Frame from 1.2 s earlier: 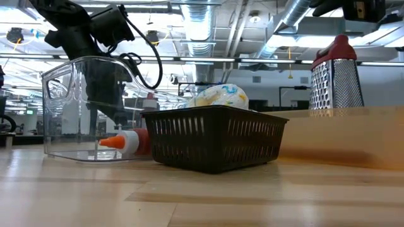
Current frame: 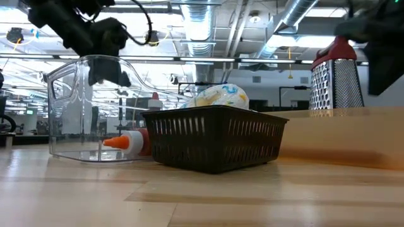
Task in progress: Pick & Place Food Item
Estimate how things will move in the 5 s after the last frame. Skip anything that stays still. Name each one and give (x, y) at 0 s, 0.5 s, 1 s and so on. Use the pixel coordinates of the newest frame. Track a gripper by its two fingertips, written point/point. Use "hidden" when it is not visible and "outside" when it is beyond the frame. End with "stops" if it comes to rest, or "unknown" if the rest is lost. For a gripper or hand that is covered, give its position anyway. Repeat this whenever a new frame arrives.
robot's left gripper: (129, 86)/(129, 86) (128, 73)/(128, 73) (130, 70)/(130, 70) (130, 70)/(130, 70) (129, 12)/(129, 12) (102, 34)/(102, 34) (105, 53)/(105, 53) (107, 66)/(107, 66) (107, 75)/(107, 75) stops
robot's right gripper: (375, 93)/(375, 93) (326, 111)/(326, 111) (316, 127)/(316, 127) (313, 124)/(313, 124) (282, 60)/(282, 60) (288, 28)/(288, 28) (278, 42)/(278, 42) (198, 42)/(198, 42) (270, 35)/(270, 35) (309, 54)/(309, 54) (323, 60)/(323, 60)

